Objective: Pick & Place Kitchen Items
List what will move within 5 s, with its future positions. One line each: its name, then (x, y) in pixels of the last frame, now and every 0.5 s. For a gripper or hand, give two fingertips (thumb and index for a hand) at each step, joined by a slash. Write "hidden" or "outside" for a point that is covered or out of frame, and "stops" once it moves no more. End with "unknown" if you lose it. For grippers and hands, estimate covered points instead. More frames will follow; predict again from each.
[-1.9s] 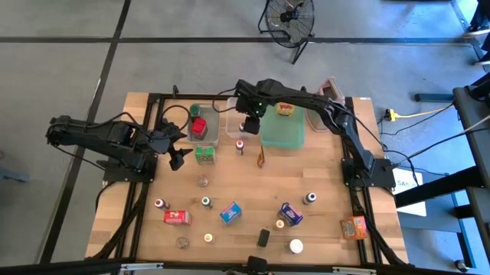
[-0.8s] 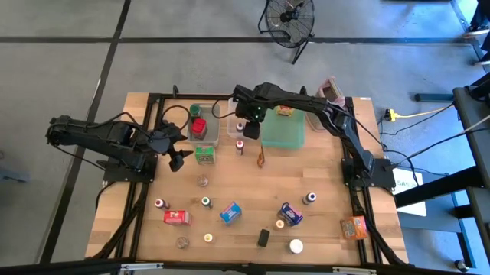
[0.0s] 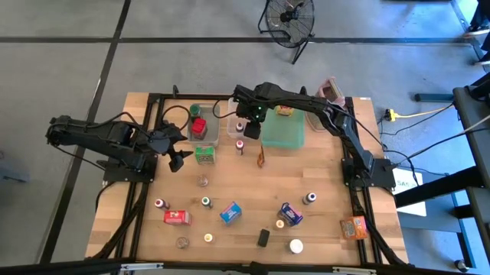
robot's left gripper: (188, 140)/(193, 153) (188, 140)/(193, 153) (188, 144)/(193, 157) (187, 145)/(191, 158) (184, 150)/(188, 162) (182, 150)/(187, 162) (193, 145)/(198, 158) (199, 139)/(205, 151) (204, 132)/(212, 142) (205, 133)/(214, 142) (208, 135)/(216, 144)
robot's right gripper: (252, 130)/(254, 123) (251, 131)/(254, 123) (255, 131)/(258, 123) (257, 127)/(262, 119) (257, 157)/(261, 147) (263, 197)/(269, 185) (253, 194)/(260, 183) (281, 176)/(286, 165) (324, 160)/(325, 148) (326, 162)/(325, 151) (334, 180)/(330, 170)

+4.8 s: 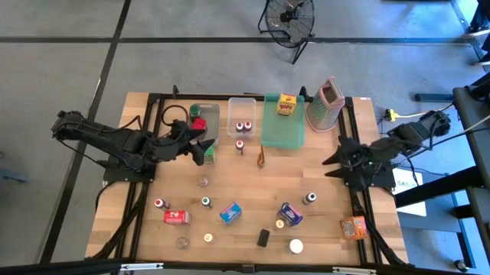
robot's left gripper: (206, 131)/(215, 140) (208, 130)/(216, 141) (210, 111)/(217, 122) (212, 109)/(219, 119) (214, 111)/(220, 122) (218, 117)/(225, 126) (228, 126)/(234, 133) (229, 127)/(234, 138) (230, 144)/(228, 157) (228, 142)/(226, 155) (227, 142)/(225, 155)
robot's right gripper: (325, 176)/(323, 165) (340, 193)/(336, 184) (332, 183)/(337, 176) (331, 183)/(336, 177) (329, 187)/(333, 178) (318, 181)/(321, 166) (321, 185)/(322, 170) (309, 200)/(311, 183) (294, 209)/(302, 194) (289, 209)/(298, 195) (287, 212)/(296, 197)

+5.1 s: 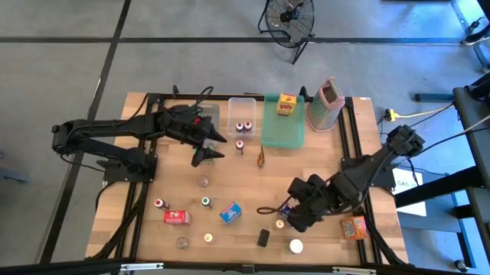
robot's left gripper: (227, 143)/(224, 156) (225, 144)/(223, 157) (225, 144)/(222, 158) (224, 145)/(222, 158) (224, 145)/(222, 158) (222, 147)/(220, 160) (221, 150)/(219, 162) stops
robot's right gripper: (289, 214)/(297, 199) (289, 219)/(297, 204) (289, 219)/(297, 204) (289, 221)/(297, 205) (289, 221)/(296, 205) (288, 215)/(293, 205) (290, 216)/(293, 208) (291, 217)/(293, 211) (295, 213)/(297, 208) (295, 188)/(297, 182) (291, 142)/(293, 136)

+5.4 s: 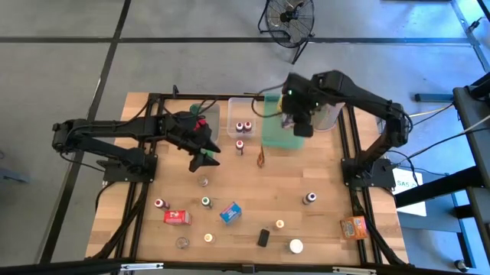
human hand: outside outside (322, 273)/(323, 267) (321, 270)/(321, 262) (319, 267)/(319, 258) (318, 266)/(318, 256) (320, 267)/(321, 257) (324, 271)/(326, 263) outside outside outside
robot's left gripper: (220, 153)/(220, 164) (221, 149)/(223, 160) (223, 141)/(225, 151) (223, 140)/(226, 151) (223, 140)/(226, 151) (222, 140)/(225, 151) (221, 140)/(224, 151) (219, 143)/(221, 154) (217, 145)/(218, 157) (203, 147)/(200, 161) (196, 153)/(193, 167)
robot's right gripper: (294, 119)/(294, 114) (290, 113)/(290, 107) (290, 113)/(290, 108) (288, 114)/(287, 110) (288, 113)/(288, 108) (288, 115)/(288, 107) (290, 116)/(290, 105) (292, 113)/(293, 102) (288, 117)/(291, 106) (277, 147)/(279, 137) (262, 178)/(262, 166)

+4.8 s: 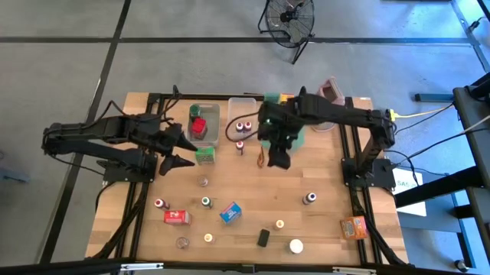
robot's left gripper: (197, 152)/(195, 165) (194, 157)/(192, 169) (194, 157)/(191, 170) (194, 155)/(192, 168) (198, 148)/(197, 161) (205, 153)/(204, 166) (203, 166)/(198, 178) (200, 173)/(193, 186) (198, 178)/(190, 190) stops
robot's right gripper: (268, 167)/(269, 156) (258, 184)/(259, 171) (257, 193)/(260, 180) (261, 208)/(269, 198) (270, 232)/(280, 223) outside/(264, 261) outside outside (294, 258)/(307, 250) (294, 253)/(306, 245) (293, 254)/(304, 245)

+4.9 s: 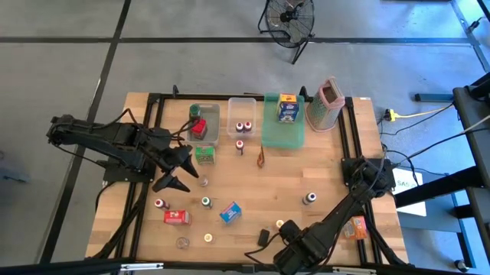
clear jar with white lid: hidden hidden hidden (295, 246) (295, 246) hidden hidden hidden (281, 253) (266, 243) (252, 222)
robot's left gripper: (198, 178)/(190, 191) (199, 176)/(192, 189) (200, 175)/(192, 188) (201, 175)/(193, 188) (201, 173)/(196, 185) (202, 171)/(197, 184) (202, 171)/(197, 184) (202, 171)/(197, 184) (206, 170)/(200, 183) (221, 194)/(212, 208) (228, 207)/(219, 221)
robot's right gripper: (293, 254)/(304, 245) (293, 257)/(304, 248) (295, 264)/(308, 257) (291, 262)/(303, 255) (286, 253)/(297, 246) (282, 246)/(293, 239) (282, 247)/(294, 240) (283, 250)/(292, 245) (279, 260)/(288, 251) (261, 250)/(265, 236) (249, 228)/(252, 213)

